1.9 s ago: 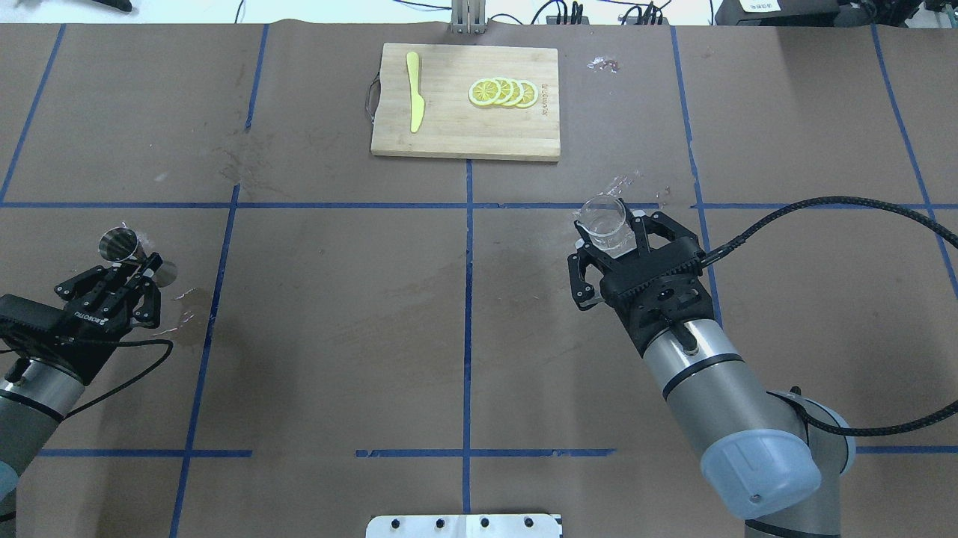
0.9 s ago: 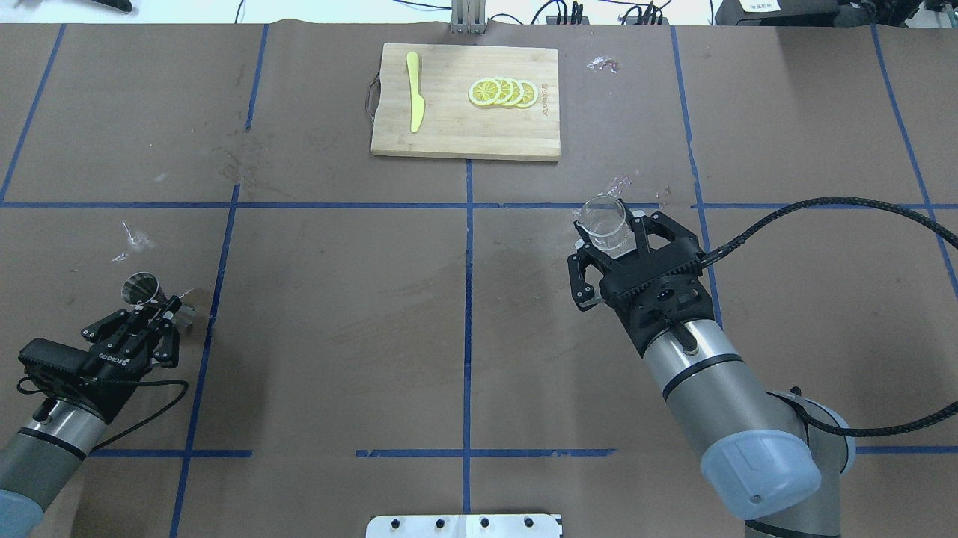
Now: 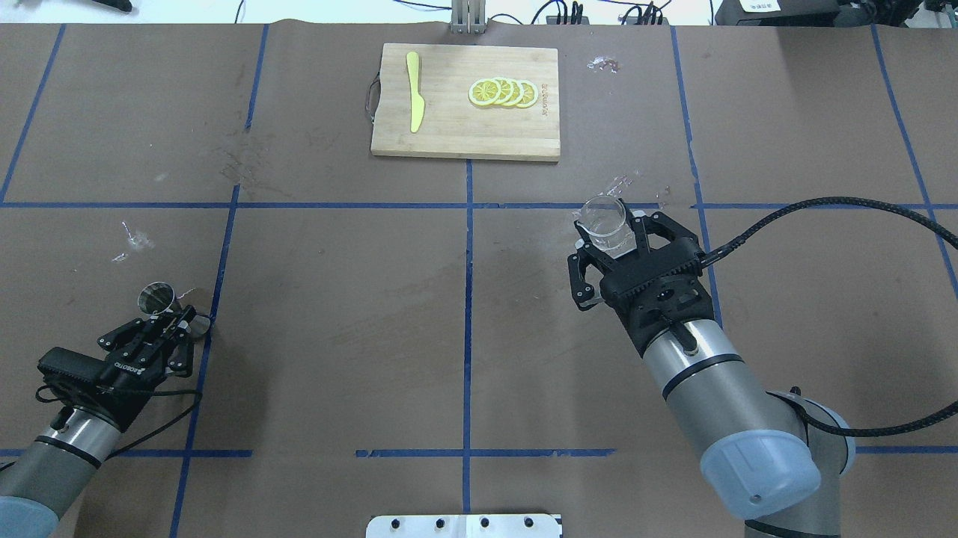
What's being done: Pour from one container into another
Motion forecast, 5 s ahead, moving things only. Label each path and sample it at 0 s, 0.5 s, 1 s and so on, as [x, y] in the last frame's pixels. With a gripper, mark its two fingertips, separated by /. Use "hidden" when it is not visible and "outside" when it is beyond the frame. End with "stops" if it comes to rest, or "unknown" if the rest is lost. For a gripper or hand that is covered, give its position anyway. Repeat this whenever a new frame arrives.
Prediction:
robot's left gripper: [182, 305]/[194, 308] [183, 306]/[195, 310] [181, 306]/[193, 310] [180, 306]/[192, 309] [179, 306]/[191, 310] [177, 306]/[192, 310] [166, 303]/[194, 311] [120, 291]/[176, 301] [115, 279]/[172, 289] [111, 258]/[170, 272] [119, 212]/[178, 237]

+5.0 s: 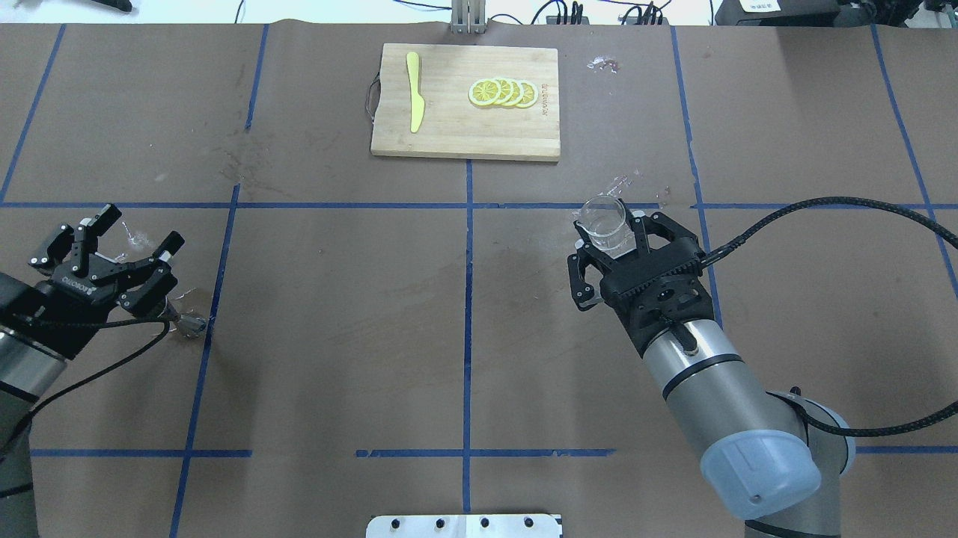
clear glass cup: [603, 226] [603, 226] [603, 226] [603, 226] [603, 226] [603, 226] [603, 226] [603, 226] [605, 227] [621, 232] [683, 248]
robot's left gripper: [119, 208]/[179, 234] [109, 131]/[163, 170] [5, 48]/[59, 98] outside outside outside outside outside outside stops
robot's right gripper: [580, 222]/[616, 204] [580, 223]/[616, 205] [580, 223]/[616, 205] [580, 223]/[616, 205] [580, 223]/[616, 205] [580, 223]/[616, 205] [580, 223]/[615, 205] [581, 223]/[616, 205] [581, 223]/[617, 205] [607, 230]/[643, 216] [678, 250]/[713, 241]

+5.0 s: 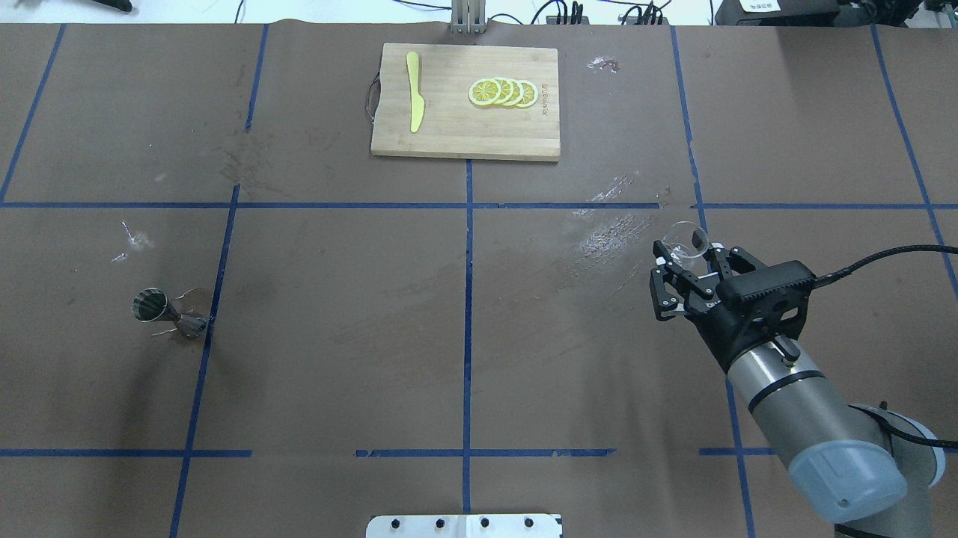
clear glass cup: [683, 248] [719, 280] [746, 306] [747, 313] stops
robot's right gripper: [683, 251]/[717, 243] [726, 277]/[756, 270] [727, 297]/[757, 289] [728, 305]/[757, 298] [723, 307]/[752, 302] [718, 308]/[747, 302] [710, 314]/[763, 304] [707, 314]/[760, 303] [707, 313]/[761, 303] [717, 309]/[772, 299] [715, 300]/[771, 290]

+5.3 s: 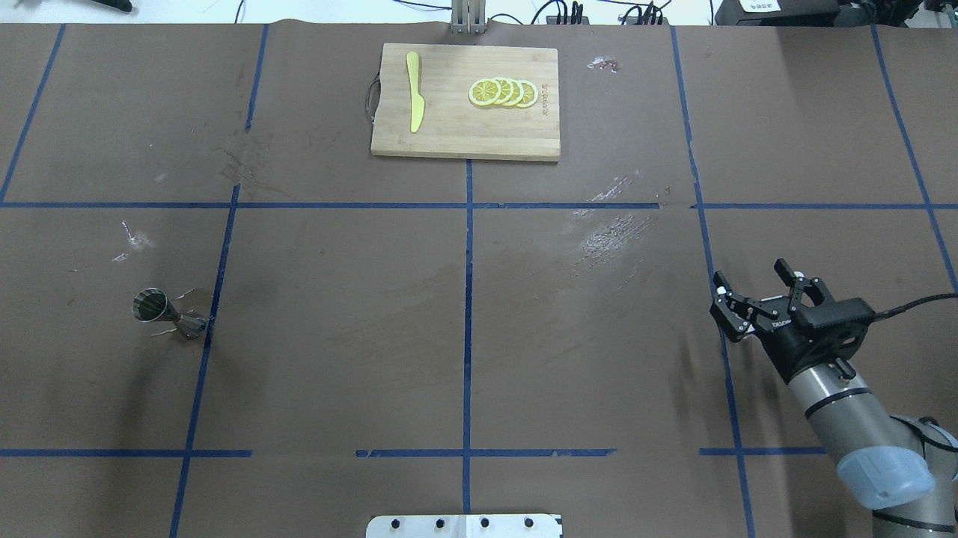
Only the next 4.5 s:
robot's right gripper: [718, 274]/[775, 262] [765, 210]/[822, 196] [867, 195]/[923, 176] outside outside outside outside stops

